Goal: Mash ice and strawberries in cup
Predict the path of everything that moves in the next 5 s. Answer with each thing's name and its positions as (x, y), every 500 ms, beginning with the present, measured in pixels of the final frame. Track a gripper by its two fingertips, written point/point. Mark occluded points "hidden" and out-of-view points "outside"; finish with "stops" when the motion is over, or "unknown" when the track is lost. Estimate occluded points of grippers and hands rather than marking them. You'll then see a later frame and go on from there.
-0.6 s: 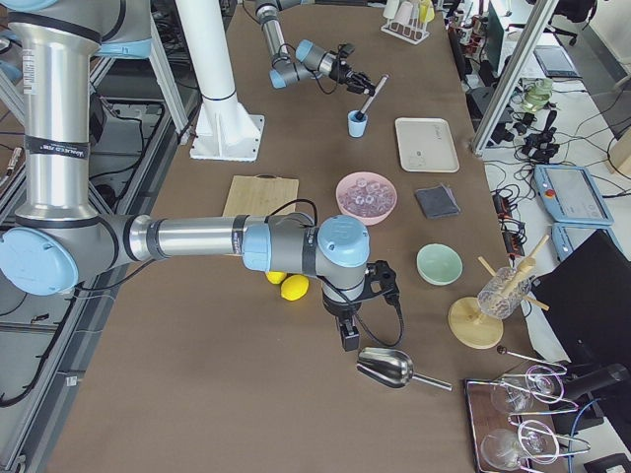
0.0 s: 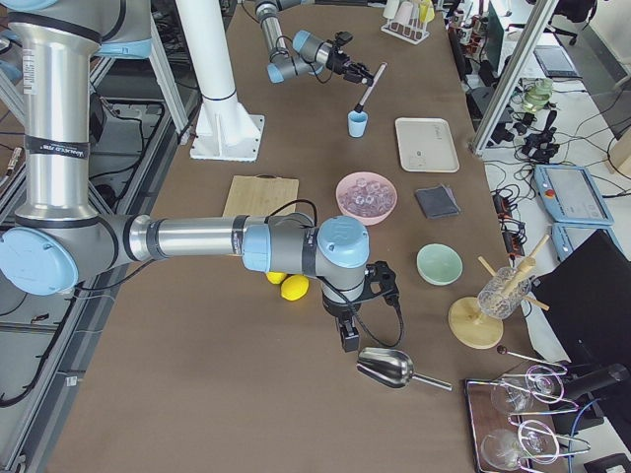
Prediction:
metal muddler with black tip: (371, 87) (370, 91) (369, 96) (372, 84) (379, 53) (372, 31) (354, 30) (350, 36) (349, 43) stops
robot's left gripper: (374, 83)/(372, 86) (371, 92)/(368, 94) (371, 96)/(369, 98) (379, 84)/(377, 86) (393, 57)/(391, 58) (378, 29)/(378, 29) (355, 32)/(356, 34) (352, 35)/(352, 37) (354, 31)/(353, 37) (371, 9)/(372, 15) outside

